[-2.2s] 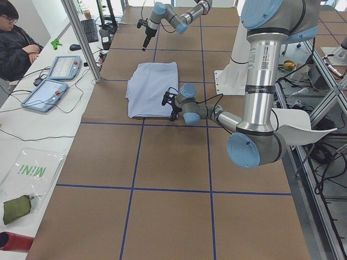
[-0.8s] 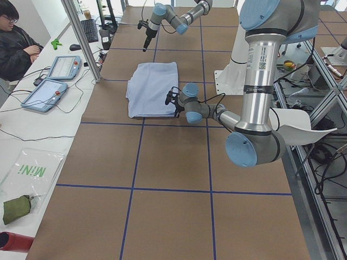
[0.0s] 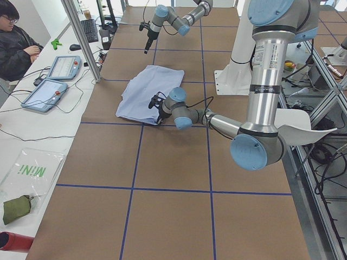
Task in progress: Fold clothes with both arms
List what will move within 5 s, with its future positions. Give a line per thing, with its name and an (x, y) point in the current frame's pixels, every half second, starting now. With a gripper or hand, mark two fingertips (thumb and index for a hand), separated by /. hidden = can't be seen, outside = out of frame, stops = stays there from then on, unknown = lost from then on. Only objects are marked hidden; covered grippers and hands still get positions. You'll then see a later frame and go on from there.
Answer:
light blue shirt: (150, 95) (144, 101) (141, 103) (137, 105) stops
hand on the left: (38, 49)/(40, 53) (38, 49)/(40, 53) (38, 48)/(40, 53) (38, 48)/(40, 53) (40, 44)/(43, 47) (42, 39)/(47, 41) (45, 39)/(50, 42) (48, 41)/(52, 44) (50, 43)/(55, 46) stops
hand on the right: (37, 56)/(33, 62) (37, 56)/(33, 62) (37, 56)/(33, 62) (37, 56)/(33, 62) (35, 47)/(31, 53) (34, 39)/(30, 45) (28, 32)/(23, 36) (20, 27)/(15, 26) (13, 21)/(8, 17) (13, 19)/(9, 14) (14, 19)/(12, 15)
robot's left gripper: (158, 122)/(158, 122) (123, 131)/(123, 131) (102, 123)/(102, 123) (105, 123)/(110, 118) (109, 123)/(117, 115) stops
robot's right gripper: (146, 55)/(149, 49) (149, 58)/(152, 53) (153, 63)/(156, 59) (159, 70)/(164, 65) (167, 78)/(173, 73) (165, 85)/(171, 80) (163, 88)/(170, 83) (164, 90)/(171, 84) (165, 90)/(170, 87) (167, 90)/(168, 89) (166, 89)/(166, 89)

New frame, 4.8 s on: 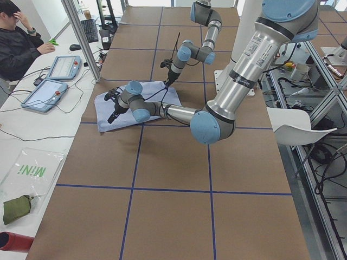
hand on the right: (16, 19)/(13, 14) (12, 20)/(9, 16) (8, 22)/(5, 18) (7, 23)/(4, 19) (6, 25)/(2, 20) (6, 25)/(2, 21) (7, 25)/(2, 21) (7, 25)/(3, 21) (6, 25)/(2, 21) (5, 25)/(1, 21) (8, 23)/(4, 17)
robot's left gripper: (110, 123)/(119, 114) (117, 118)/(125, 109) (143, 108)/(147, 96) (168, 102)/(167, 89) (176, 104)/(173, 92) (179, 104)/(176, 93) (183, 103)/(180, 93) (182, 102)/(180, 96) (182, 103)/(180, 96) (182, 103)/(181, 98) (182, 100)/(182, 100)
robot's right gripper: (167, 89)/(167, 89) (165, 86)/(165, 85) (166, 81)/(166, 81) stops

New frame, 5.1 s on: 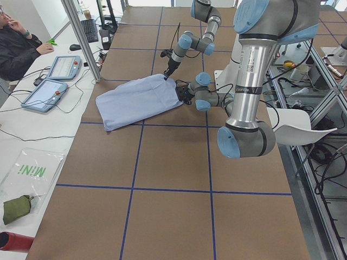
light blue shirt: (139, 101) (147, 95) (162, 88) (170, 84) (173, 82) (170, 84) (164, 88) (160, 89) (159, 88) stops
green-handled reacher stick: (59, 35) (55, 32) (37, 22) (31, 19) (29, 19) (26, 20) (18, 20) (17, 21) (21, 22) stops
hand on the left: (50, 44)/(54, 47) (47, 39)/(51, 43) (37, 34)/(41, 37) (36, 36)/(40, 39) (37, 38)/(40, 40) (33, 35)/(37, 38) (25, 36)/(30, 39) stops
hand on the right: (9, 22)/(5, 16) (20, 28)/(16, 24) (28, 20)/(22, 16) (30, 21)/(25, 16) (29, 22)/(24, 18) (25, 23)/(21, 18) (20, 23)/(20, 15) (19, 23)/(19, 17) (19, 25)/(17, 19) (19, 26)/(16, 22) (19, 26)/(15, 22)
robot's left gripper: (182, 100)/(182, 100) (186, 84)/(186, 84) (193, 72)/(193, 72) (198, 65)/(198, 65) (194, 67)/(194, 67) (173, 73)/(173, 73) (155, 84)/(155, 84) (148, 94)/(148, 94) (146, 97)/(147, 93) (150, 95)/(156, 85) (146, 107)/(156, 98)
robot's right gripper: (166, 80)/(166, 80) (171, 72)/(172, 72) (188, 63)/(188, 62) (196, 55)/(196, 55) (190, 54)/(190, 54) (170, 60)/(171, 60) (153, 72)/(153, 72) (147, 75)/(147, 75) (142, 77)/(145, 73) (145, 61)/(149, 54) (158, 30)/(158, 23)

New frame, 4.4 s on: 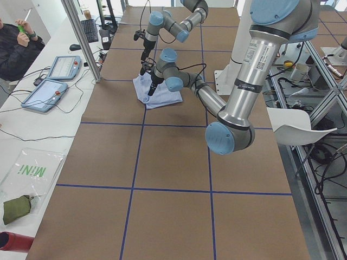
robot's left gripper: (149, 95)/(154, 85) (149, 103)/(157, 93) (132, 140)/(147, 131) (140, 170)/(152, 156) (143, 177)/(154, 161) (151, 176)/(160, 159) (158, 183)/(166, 165) (163, 193)/(169, 173) stops
robot's right gripper: (143, 65)/(147, 59) (156, 35)/(157, 28) (166, 12)/(163, 6) (180, 1)/outside (188, 2)/outside (188, 2)/outside (187, 4)/outside (186, 4)/(184, 0) stops

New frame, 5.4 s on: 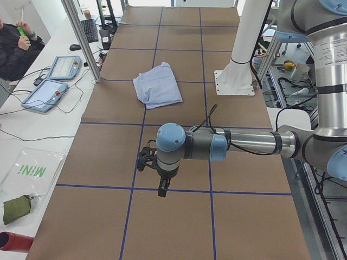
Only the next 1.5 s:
green-handled reacher stick: (22, 26) (21, 24) (21, 22) (21, 19)
hand on the left: (23, 36)/(28, 39) (26, 39)/(31, 41) (31, 42)/(35, 44) (37, 45)/(41, 49)

